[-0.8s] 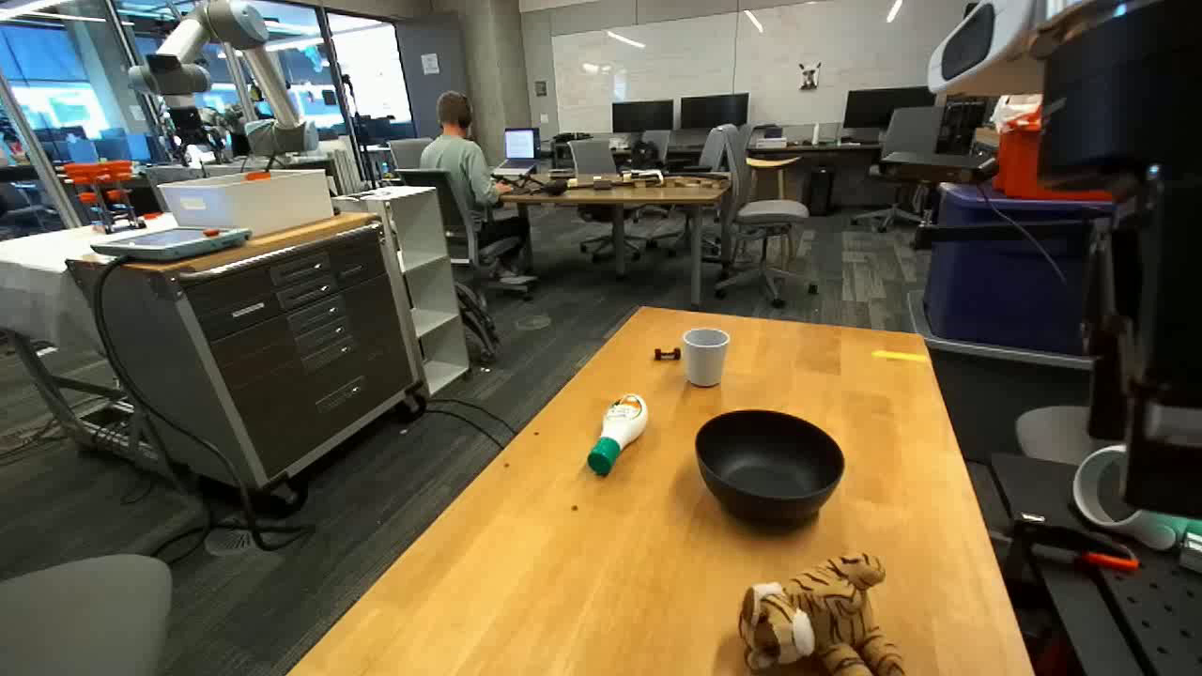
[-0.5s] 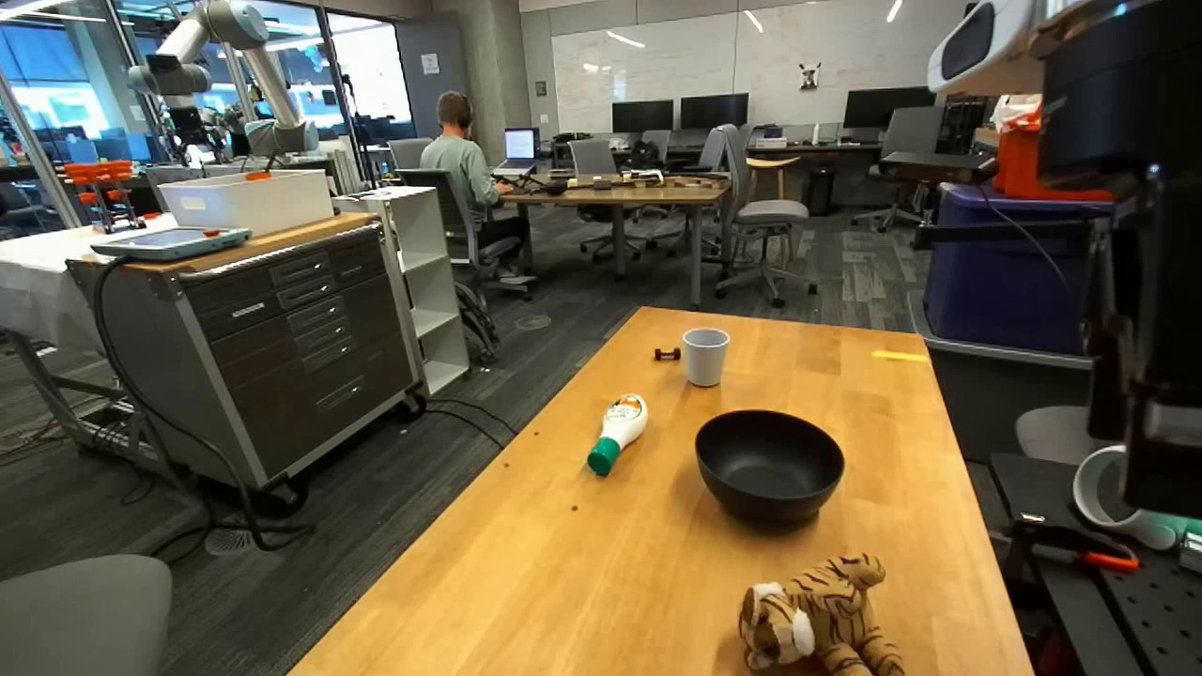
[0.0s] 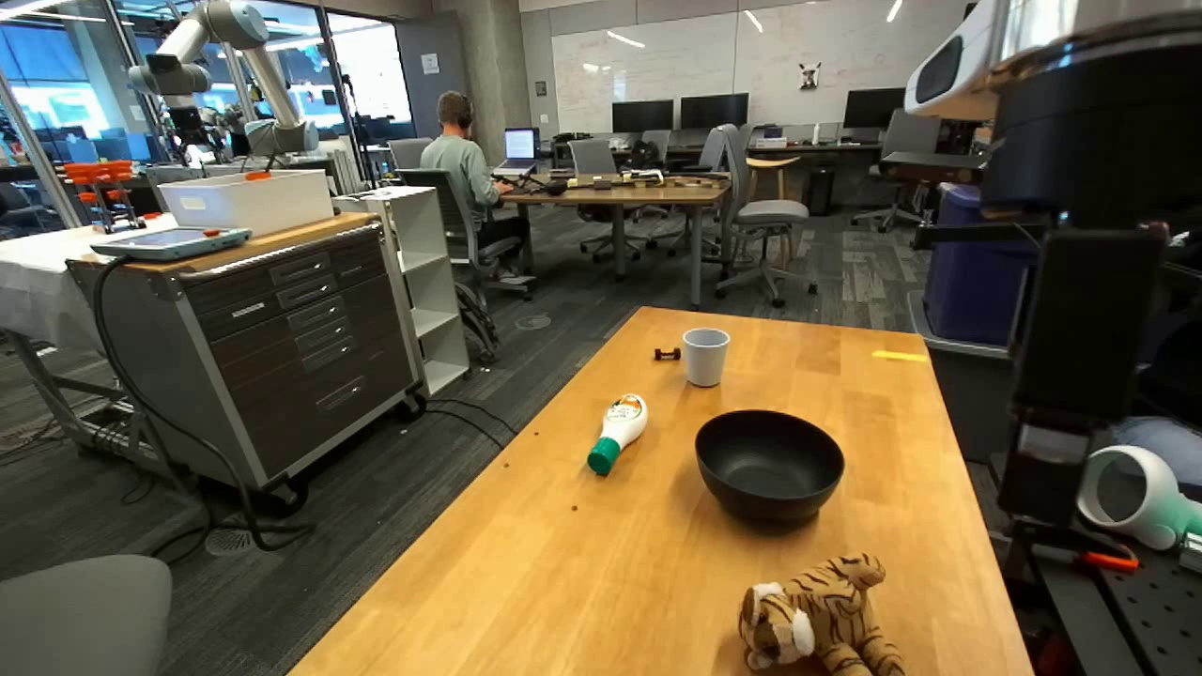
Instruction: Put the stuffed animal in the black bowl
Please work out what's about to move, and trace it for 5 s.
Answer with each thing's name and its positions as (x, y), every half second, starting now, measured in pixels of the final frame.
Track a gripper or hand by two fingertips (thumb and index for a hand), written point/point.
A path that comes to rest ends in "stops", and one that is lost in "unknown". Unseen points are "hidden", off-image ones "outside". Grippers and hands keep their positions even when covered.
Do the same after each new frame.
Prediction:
stuffed tiger toy: (819, 618) (819, 618) (819, 618) (812, 620) (804, 623) (791, 607) (753, 517) (716, 427) (735, 411) (757, 445) (766, 458)
human hand: outside (1084, 270)/(1067, 293) (1049, 298)/(1029, 321) outside outside outside outside (1016, 250)/(995, 267) (1010, 272)/(991, 291) (1015, 267)/(996, 284) (1052, 232)/(1034, 252)
gripper: (1030, 449)/(1032, 510) (943, 483)/(897, 547) (902, 519)/(841, 579) (894, 551)/(831, 611) (864, 582)/(823, 619) (826, 597)/(813, 607) (774, 526)/(762, 532) (738, 412)/(726, 414) (766, 398)/(755, 401) (794, 423)/(764, 432) (794, 413)/(723, 434)

